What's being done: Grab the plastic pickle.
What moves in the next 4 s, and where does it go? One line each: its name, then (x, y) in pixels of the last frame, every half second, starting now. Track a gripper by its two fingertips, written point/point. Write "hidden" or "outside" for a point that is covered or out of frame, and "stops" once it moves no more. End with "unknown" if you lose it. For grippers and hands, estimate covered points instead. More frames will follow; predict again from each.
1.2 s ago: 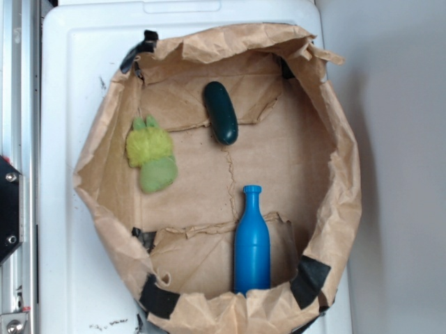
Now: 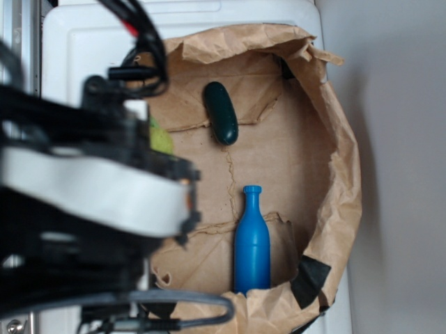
black robot gripper: (139, 254)/(137, 132) (174, 218)/(229, 119) (180, 194)/(244, 107) (191, 172)/(259, 96) (217, 157)/(278, 88) (211, 148)/(269, 82) (183, 142)/(242, 77) (193, 145)/(250, 85) (196, 150)/(246, 92)

